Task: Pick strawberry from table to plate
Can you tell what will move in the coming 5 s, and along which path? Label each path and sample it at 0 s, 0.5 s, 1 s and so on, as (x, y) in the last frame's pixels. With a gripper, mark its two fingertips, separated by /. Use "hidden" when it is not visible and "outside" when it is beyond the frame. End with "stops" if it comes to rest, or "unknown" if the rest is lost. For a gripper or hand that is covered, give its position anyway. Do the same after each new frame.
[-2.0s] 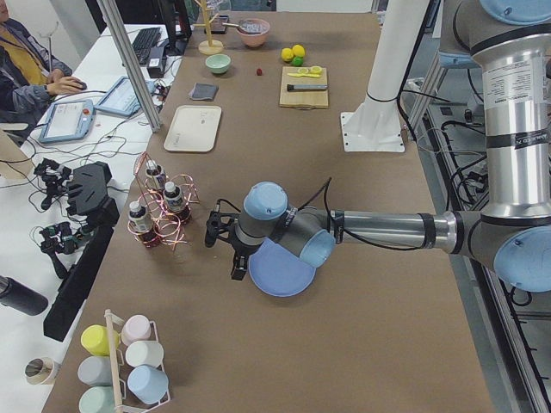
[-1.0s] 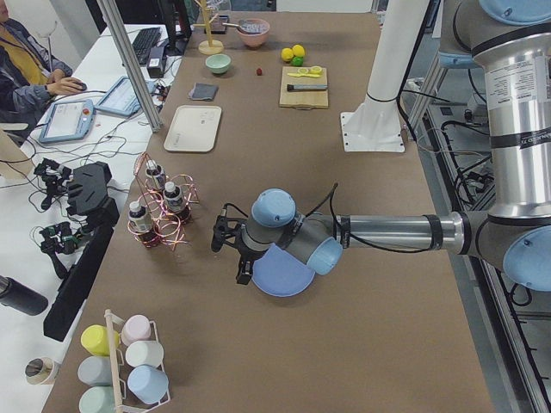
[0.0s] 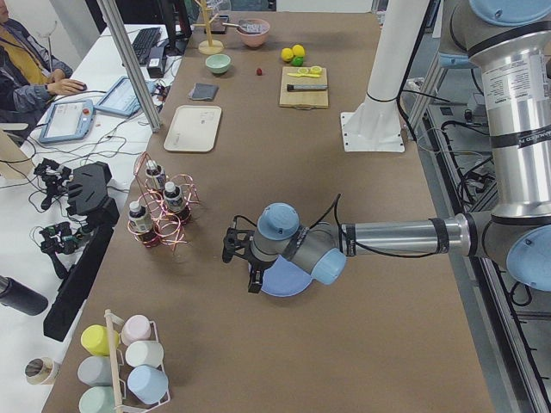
blue plate: (282, 266) (282, 266) (282, 266) (282, 266) (282, 266) (277, 255) (265, 232) (252, 178) (255, 143) (266, 123) (268, 124)
robot's left gripper: (251, 287)/(256, 258) (263, 296)/(267, 269) (268, 303)/(273, 277) (270, 308)/(275, 284) (271, 306)/(276, 284) (271, 297)/(272, 291) (262, 271)/(263, 269) (246, 200)/(245, 199) (254, 157)/(254, 157) (269, 140)/(269, 139) (275, 140)/(275, 140)
robot's right gripper: (271, 7)/(270, 1) (271, 9)/(271, 3) (272, 11)/(271, 5) (273, 12)/(272, 7) (273, 12)/(272, 7) (273, 12)/(272, 7) (270, 12)/(269, 7) (254, 22)/(254, 17) (251, 48)/(251, 41) (257, 63)/(257, 55) (261, 70)/(261, 62)

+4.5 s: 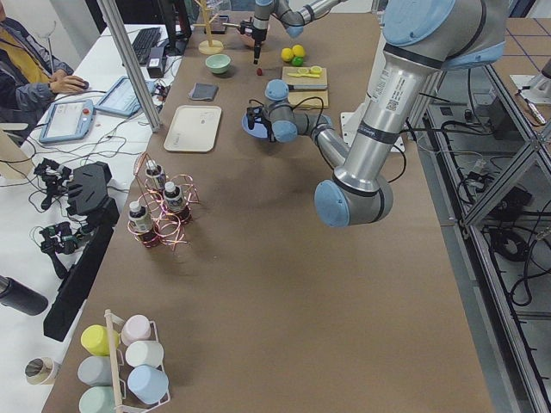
red strawberry: (259, 71) (259, 71) (259, 71) (259, 71) (259, 80) (262, 93) (274, 114) (279, 125) stops
robot's left gripper: (270, 140)/(270, 139) (275, 141)/(275, 140) (276, 143)/(276, 140) (275, 145)/(274, 136) (270, 141)/(269, 128) (250, 160)/(251, 142) (235, 180)/(239, 161) (235, 186)/(239, 166) (236, 187)/(240, 166) (231, 193)/(235, 171) (228, 221)/(235, 199)
robot's right gripper: (257, 63)/(257, 55) (262, 71)/(261, 62) (263, 75)/(263, 67) (261, 75)/(261, 71) (254, 75)/(254, 72) (266, 100)/(266, 96) (280, 123)/(281, 119) (281, 128)/(282, 124) (279, 126)/(279, 118) (267, 85)/(266, 76) (258, 37)/(256, 29)

